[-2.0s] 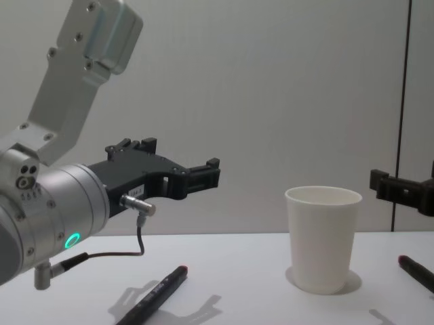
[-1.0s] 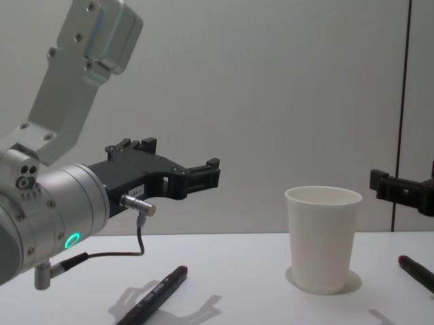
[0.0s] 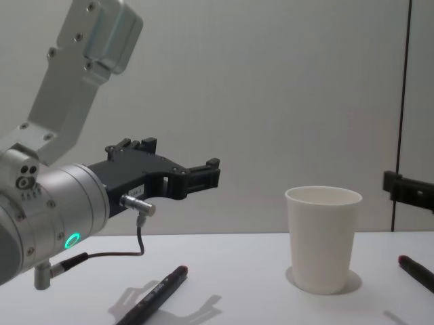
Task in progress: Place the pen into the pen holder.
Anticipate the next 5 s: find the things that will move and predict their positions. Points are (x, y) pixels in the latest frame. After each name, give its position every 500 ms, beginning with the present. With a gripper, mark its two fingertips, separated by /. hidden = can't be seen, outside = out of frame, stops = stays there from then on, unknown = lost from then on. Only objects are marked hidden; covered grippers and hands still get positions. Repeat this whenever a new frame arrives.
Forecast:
right gripper: (388, 181)/(433, 170) (425, 186)/(433, 175) outside outside outside outside outside outside outside outside outside

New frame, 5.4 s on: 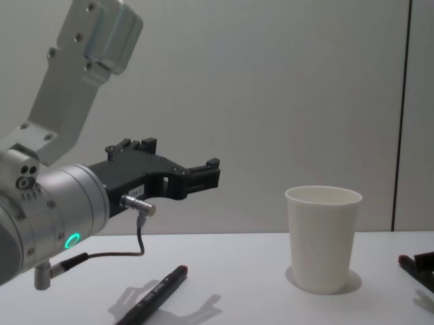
black marker with red ends: (431, 282) (431, 282) (431, 282) (431, 282) (430, 284) (429, 285) (427, 286) (418, 262) (407, 232) (395, 191) (379, 135)
right gripper: (418, 263)/(433, 252) (406, 271)/(433, 259) (395, 280)/(433, 267) (389, 280)/(433, 267) (393, 279)/(433, 268) (401, 279)/(429, 271) (408, 278)/(424, 273) (401, 254)/(414, 249) (391, 224)/(404, 219) (378, 184)/(392, 177) (362, 126)/(377, 120)

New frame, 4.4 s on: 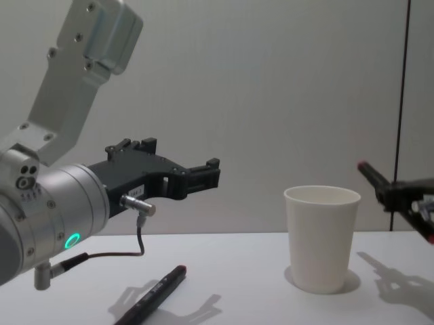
black marker with red ends: (397, 202) (383, 144) (360, 96) (338, 107) (321, 119) (312, 135) (307, 143) (305, 146) (303, 149) (313, 200) (316, 217)
right gripper: (380, 196)/(395, 189) (366, 136)/(381, 129) (345, 87)/(361, 81) (324, 98)/(339, 92) (308, 111)/(323, 105) (299, 126)/(314, 120) (294, 134)/(309, 128) (292, 137)/(307, 131) (290, 140)/(305, 134) (284, 142)/(307, 134) (273, 147)/(316, 132)

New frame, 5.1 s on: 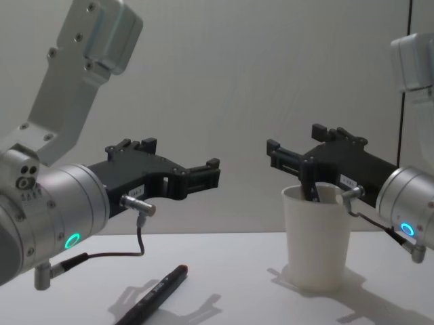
left gripper: (214, 169)/(151, 146) (214, 169)/(151, 146) (214, 169)/(151, 146) (214, 169)/(151, 146) (214, 169)/(151, 146) (214, 169)/(151, 146) (208, 174)/(145, 151) (197, 183)/(135, 160) (180, 194)/(117, 172) (161, 208)/(98, 188) (157, 225)/(98, 210)
right gripper: (271, 148)/(318, 132) (277, 137)/(329, 124) (310, 131)/(365, 122) (343, 126)/(401, 120) (363, 154)/(423, 146) (372, 172)/(431, 162) (375, 179)/(433, 168) stops

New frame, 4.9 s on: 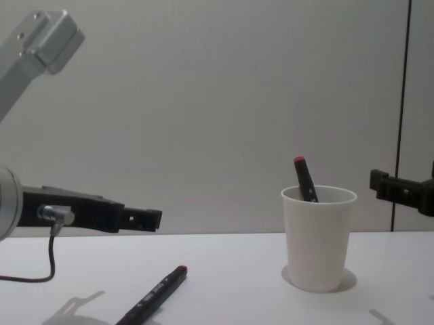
left gripper: (157, 220)/(96, 204) (158, 246)/(107, 230) (158, 272)/(118, 256) (160, 296)/(129, 279) (171, 307)/(141, 288) (173, 309)/(144, 289) (174, 306)/(145, 287) (175, 305)/(146, 285) (175, 305)/(146, 285) (177, 305)/(148, 285) (181, 305)/(151, 285)

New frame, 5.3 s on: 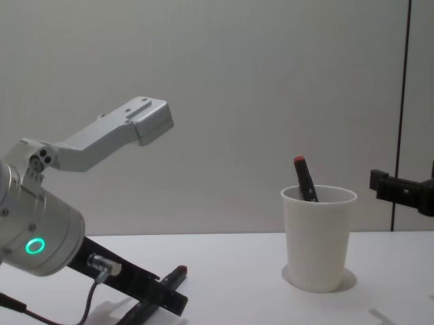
black marker with red ends: (152, 299) (152, 299) (152, 299) (152, 299) (153, 300) (160, 301) (164, 293) (155, 246) (146, 199) (145, 155) (174, 128)
left gripper: (183, 305)/(153, 284) (190, 302)/(144, 288) (188, 306)/(136, 294) (186, 311)/(139, 299) (179, 312)/(142, 303) (168, 312)/(146, 305) (158, 303)/(148, 297) (151, 255)/(141, 250) (143, 207)/(134, 203) (143, 163)/(134, 159) (170, 139)/(158, 133)

